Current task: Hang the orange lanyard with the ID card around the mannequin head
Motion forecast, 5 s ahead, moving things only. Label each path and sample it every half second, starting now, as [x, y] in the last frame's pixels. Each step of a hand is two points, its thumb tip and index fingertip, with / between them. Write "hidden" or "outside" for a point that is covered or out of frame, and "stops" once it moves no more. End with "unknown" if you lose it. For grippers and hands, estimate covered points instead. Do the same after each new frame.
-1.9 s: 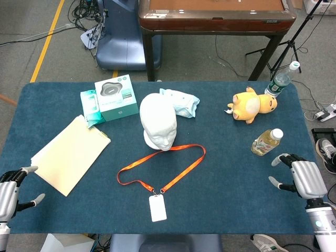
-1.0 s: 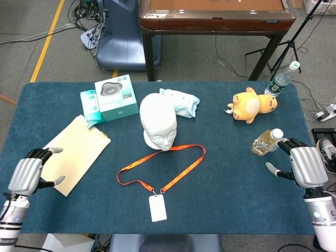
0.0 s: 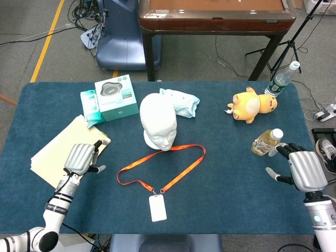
left robot hand: [104, 167]/[107, 143] [129, 165]/[123, 149] [133, 168]/[131, 151] [136, 169]/[136, 152] [136, 166]/[137, 150] [139, 167]/[139, 152] [142, 167]/[142, 155] [144, 166]/[142, 156] [148, 164]/[143, 158] [149, 166]/[145, 159] [148, 166]/[146, 160]
right robot hand: [267, 168]/[269, 155] [268, 169]/[271, 156] [271, 169]/[275, 156] [273, 170]/[277, 157] [275, 170]/[278, 157] [276, 170]/[280, 157] [277, 170]/[281, 157] [279, 170]/[283, 157] [280, 170]/[284, 157] [282, 171]/[286, 158] [282, 171]/[287, 158]

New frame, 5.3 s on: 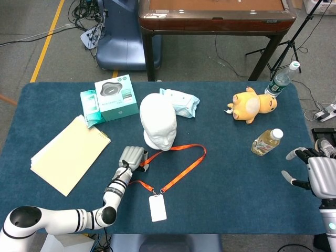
left robot hand: [148, 165]/[146, 161] [146, 164]/[146, 161] [144, 164]/[144, 160] [142, 163]/[142, 160] [143, 163]/[142, 160] [140, 161]/[140, 159] [140, 162]/[139, 159] [139, 162]/[139, 159] stops
right robot hand: [282, 171]/[287, 159] [281, 171]/[285, 159] [274, 172]/[278, 159] [259, 170]/[262, 157] [240, 163]/[242, 150] [223, 158]/[223, 146] [214, 157]/[214, 145] [205, 155]/[206, 144] [198, 153]/[198, 143] [193, 152]/[192, 142] [191, 151]/[190, 142]

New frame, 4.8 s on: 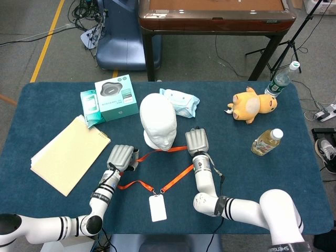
right robot hand: [191, 151]/[190, 142] [191, 150]/[190, 143] [191, 149]/[190, 144] [190, 150]/[189, 147] [190, 150]/[188, 147] [189, 149]/[188, 147] [189, 149]/[188, 146] [188, 148]/[187, 146] [187, 148]/[186, 145] stops

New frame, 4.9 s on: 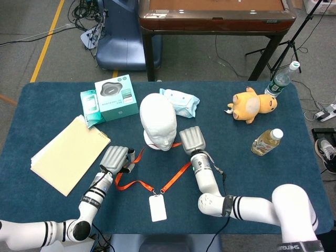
orange lanyard with ID card: [157, 178] [157, 178] [166, 165] [172, 150] [170, 139] [168, 131] [167, 126] [166, 126] [163, 132] [161, 140] [161, 140]
left robot hand: [134, 164]/[133, 161] [134, 162]/[134, 159] [142, 151]/[142, 147] [147, 137]/[146, 133] [139, 119]/[139, 115] [138, 108]/[137, 104] [137, 103]/[136, 99] [134, 99]/[134, 88] [132, 99]/[129, 74] [126, 96]/[114, 66] [94, 104]/[83, 70]
right robot hand: [186, 146]/[184, 143] [185, 146]/[183, 143] [191, 135]/[190, 132] [197, 123]/[197, 119] [197, 112]/[196, 108] [194, 104]/[194, 100] [193, 99]/[193, 95] [190, 101]/[190, 92] [189, 108]/[189, 83] [193, 110]/[193, 77] [207, 113]/[209, 81]

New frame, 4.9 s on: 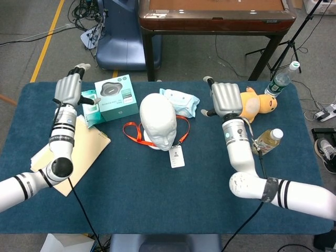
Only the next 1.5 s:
left robot hand: [100, 99]/[89, 66] [70, 121]/[60, 88] [52, 147]/[40, 114] [38, 168]/[24, 135]
right robot hand: [202, 111]/[205, 79] [226, 121]/[228, 89] [255, 138]/[259, 107] [277, 152]/[284, 121]

